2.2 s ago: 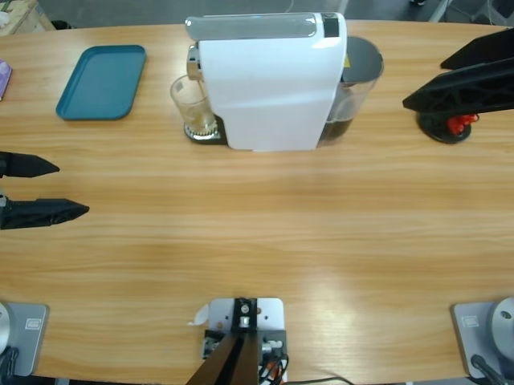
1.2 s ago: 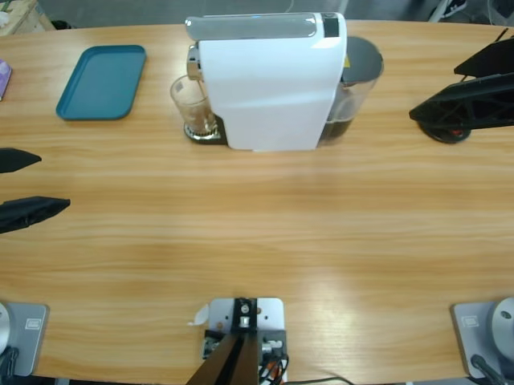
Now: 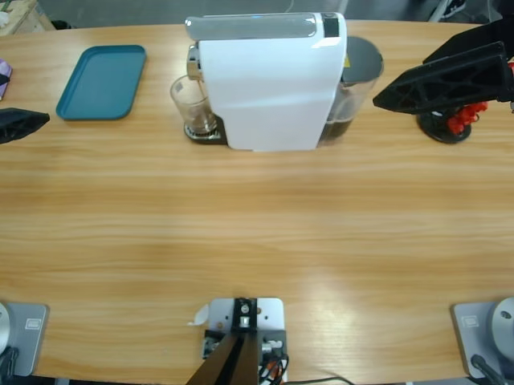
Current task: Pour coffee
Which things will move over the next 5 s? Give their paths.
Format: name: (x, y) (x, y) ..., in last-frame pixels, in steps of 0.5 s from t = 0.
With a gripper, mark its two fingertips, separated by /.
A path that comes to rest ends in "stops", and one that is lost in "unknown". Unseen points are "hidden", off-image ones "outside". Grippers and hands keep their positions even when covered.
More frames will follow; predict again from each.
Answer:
robot's left gripper: outside/(13, 117) outside/(17, 130) outside/(19, 137) outside/(19, 137) outside/(19, 137) outside/(19, 138) outside/(19, 139) outside/(20, 142) stops

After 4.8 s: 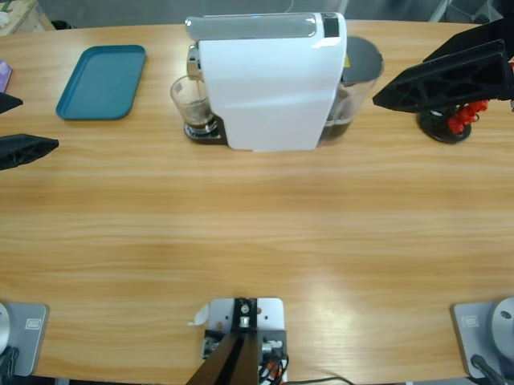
robot's left gripper: outside/(22, 143) (22, 106)/(52, 158) (65, 93)/(93, 141) (78, 79)/(107, 127) (88, 65)/(113, 114) (109, 62)/(131, 104) (129, 71)/(146, 116) (151, 76)/(167, 117) (160, 72)/(177, 112) (169, 66)/(186, 105) (177, 77)/(193, 112)
robot's right gripper: (407, 85)/(454, 52) (407, 87)/(454, 53) (402, 113)/(447, 77) (397, 115)/(442, 79) (397, 116)/(443, 80) (386, 119)/(432, 83) (365, 118)/(412, 85) (363, 124)/(409, 90) (360, 124)/(406, 90) (360, 131)/(406, 96) (359, 133)/(404, 99)

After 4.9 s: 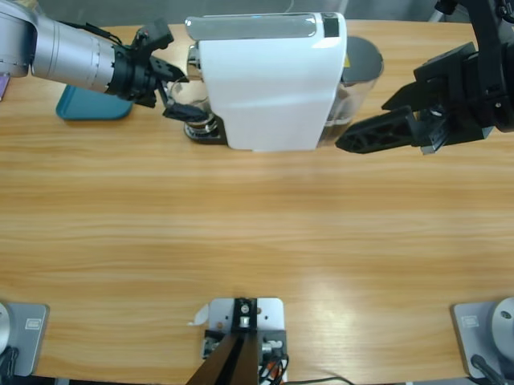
clear glass cup: (194, 105) (194, 105) (194, 105) (194, 105) (189, 103) (153, 87) (131, 79) (109, 72) (91, 66) stops
robot's left gripper: (177, 76)/(193, 112) (179, 78)/(191, 104) (179, 77)/(191, 103) (179, 78)/(190, 102) (172, 75)/(184, 99) (132, 60)/(147, 83) (61, 44)/(84, 56) (60, 46)/(85, 52) (61, 47)/(100, 56) (17, 23)/(64, 32) (30, 119)/(62, 133)
robot's right gripper: (359, 133)/(405, 99) (358, 131)/(403, 97) (356, 131)/(401, 97) (356, 133)/(401, 99) (354, 133)/(399, 100) (353, 135)/(397, 102) (350, 137)/(394, 103) (344, 139)/(388, 107) (340, 143)/(384, 111) (340, 145)/(384, 112) (361, 134)/(405, 102)

